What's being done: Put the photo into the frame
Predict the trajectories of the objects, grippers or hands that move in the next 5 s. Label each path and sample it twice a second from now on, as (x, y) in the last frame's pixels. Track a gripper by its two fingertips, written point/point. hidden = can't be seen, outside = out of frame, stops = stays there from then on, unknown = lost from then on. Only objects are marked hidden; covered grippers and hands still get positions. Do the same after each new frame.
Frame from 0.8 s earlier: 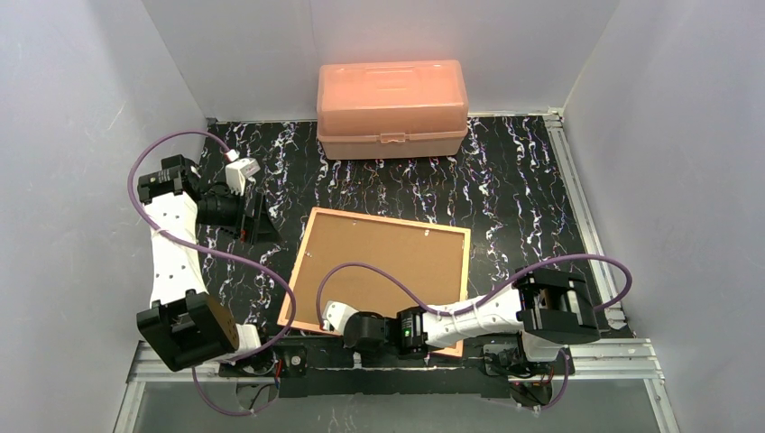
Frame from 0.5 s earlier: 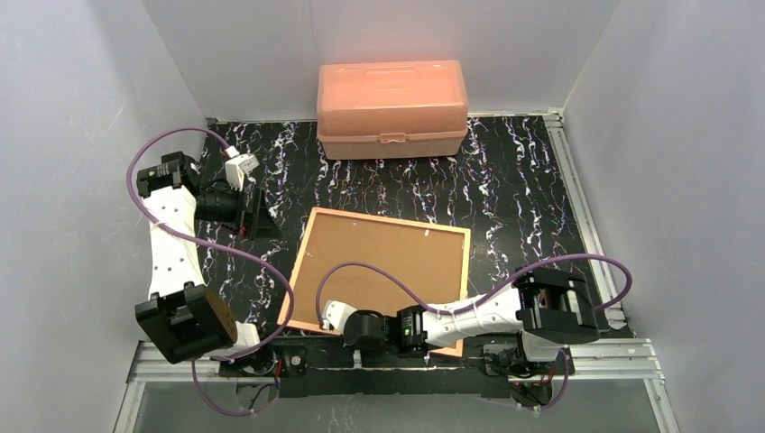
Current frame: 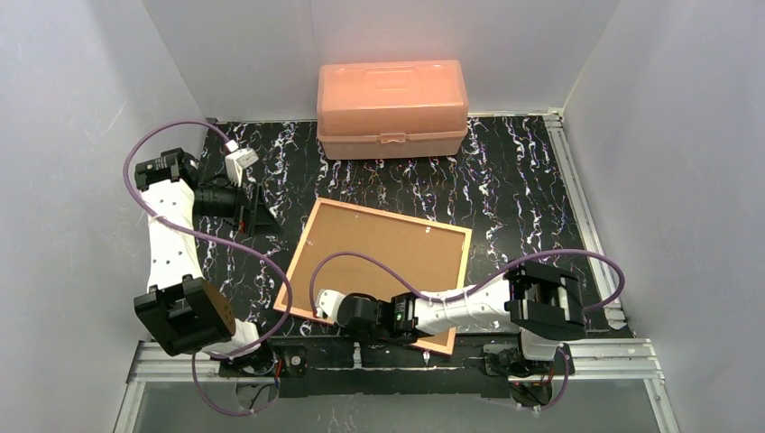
pink picture frame: (379, 270) (390, 254) (390, 245) (385, 245) (381, 241) (378, 245) (372, 241) (366, 239) (365, 238) (360, 216) (374, 187)
robot's left gripper: (269, 224)/(285, 230) (278, 239)/(292, 271) (289, 251)/(292, 289) (312, 245)/(306, 273) (315, 243)/(314, 247) (311, 245)/(310, 250) (305, 246)/(305, 252) (302, 239)/(302, 245) (299, 218)/(306, 256) (293, 203)/(310, 244) (281, 185)/(309, 212)
robot's right gripper: (357, 326)/(357, 324) (357, 297)/(358, 296) (353, 282)/(354, 281) (347, 277)/(348, 276) (346, 273)/(347, 270) (344, 273)/(361, 242) (364, 282)/(373, 246) (369, 260)/(372, 248) (370, 261)/(372, 250) (362, 227)/(366, 216) (356, 179)/(364, 173)

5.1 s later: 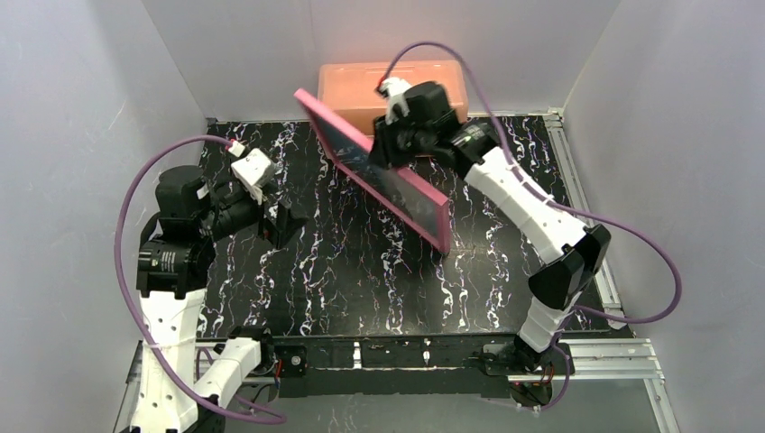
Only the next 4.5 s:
pink picture frame: (380, 178) (394, 192) (396, 217) (394, 234) (388, 240) (386, 251) stops
robot's left gripper: (280, 189)/(308, 215) (280, 202)/(309, 223) (281, 213)/(310, 225) (272, 224)/(302, 237) (264, 226)/(294, 235) (264, 231)/(293, 240) (264, 227)/(293, 233) (271, 229)/(298, 229) (268, 219)/(295, 217) (271, 231)/(299, 230)
robot's right gripper: (368, 161)/(377, 157) (397, 159)/(406, 159) (446, 198)/(454, 201) (441, 225)/(447, 228) (437, 233)/(444, 237) (437, 250)/(455, 257) (447, 215)/(477, 223) (509, 216)/(542, 229) (524, 215)/(556, 229) (509, 219)/(541, 227)

